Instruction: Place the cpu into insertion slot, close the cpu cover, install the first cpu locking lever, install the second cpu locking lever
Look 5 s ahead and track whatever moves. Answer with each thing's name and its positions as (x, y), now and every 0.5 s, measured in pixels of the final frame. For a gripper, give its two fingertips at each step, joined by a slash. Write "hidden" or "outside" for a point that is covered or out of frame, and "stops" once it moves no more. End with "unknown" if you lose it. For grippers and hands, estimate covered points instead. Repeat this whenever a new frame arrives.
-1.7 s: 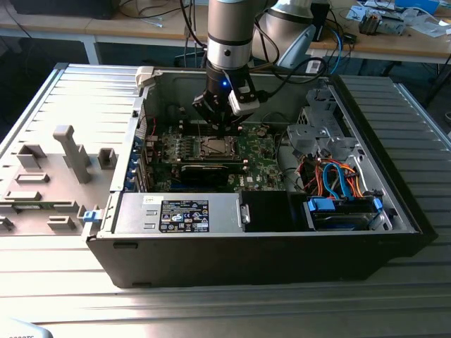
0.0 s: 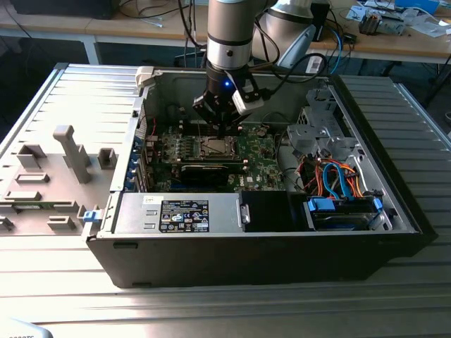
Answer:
gripper: (221, 137)/(221, 137) (221, 137)/(221, 137) (221, 137)/(221, 137) (221, 137)/(221, 137) (221, 137)/(221, 137) (222, 135)/(221, 135) (222, 135)/(221, 135) (221, 135)/(221, 135) (221, 135)/(221, 135) (221, 135)/(221, 135) (213, 132)/(213, 132)

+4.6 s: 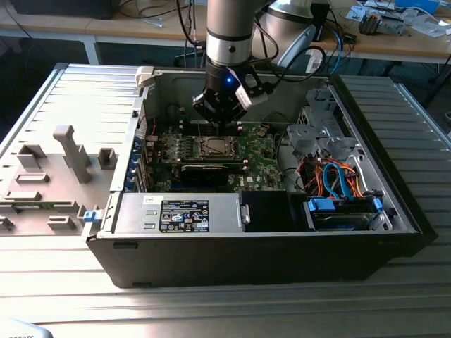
gripper: (221, 135)/(221, 135) (212, 132)/(212, 132) (207, 132)/(207, 132) (204, 132)/(204, 132) (201, 131)/(201, 131) (197, 131)/(197, 131) (193, 130)/(193, 130) (193, 127)/(193, 127) (192, 124)/(192, 124) (192, 121)/(192, 121) (194, 121)/(194, 121)

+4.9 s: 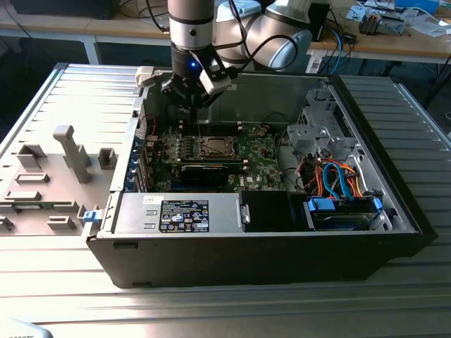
metal CPU locking lever: (199, 127) (199, 127) (199, 127) (199, 127) (199, 127) (200, 127) (203, 127) (209, 128) (213, 130) stops
gripper: (194, 121)/(194, 121) (196, 121)/(195, 121) (190, 121)/(190, 121) (190, 118)/(190, 118) (192, 118)/(192, 118) (196, 118)/(196, 118) (199, 118)/(199, 118) (202, 118)/(202, 118) (202, 119)/(202, 119) (202, 121)/(202, 121) (202, 124)/(202, 124)

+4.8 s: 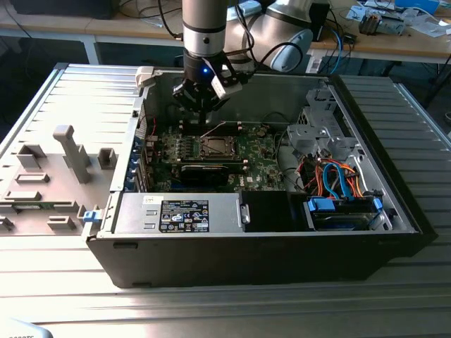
gripper: (202, 123)/(202, 123) (202, 126)/(202, 126) (203, 126)/(203, 126) (205, 127)/(204, 127) (206, 128)/(206, 128) (207, 129)/(206, 129) (207, 129)/(207, 129) (207, 129)/(206, 129) (207, 129)/(206, 129) (207, 132)/(207, 132) (213, 133)/(212, 133)

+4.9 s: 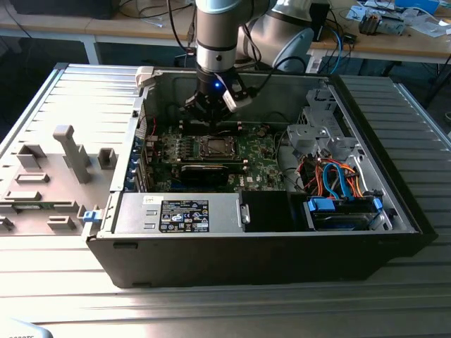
gripper: (212, 132)/(211, 132) (215, 133)/(215, 133) (217, 133)/(217, 133) (219, 134)/(218, 134) (220, 135)/(220, 135) (221, 136)/(221, 136) (222, 136)/(222, 136) (222, 135)/(222, 135) (222, 132)/(222, 132) (223, 135)/(222, 135) (223, 139)/(223, 139)

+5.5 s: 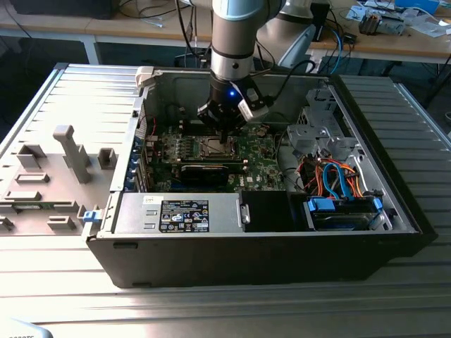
gripper: (223, 141)/(223, 141) (224, 140)/(223, 140) (224, 137)/(224, 137) (224, 135)/(224, 136) (224, 135)/(224, 135) (224, 135)/(224, 135) (224, 139)/(224, 139) (225, 145)/(224, 145) (224, 146)/(224, 146) (224, 148)/(223, 148) (220, 151)/(220, 151)

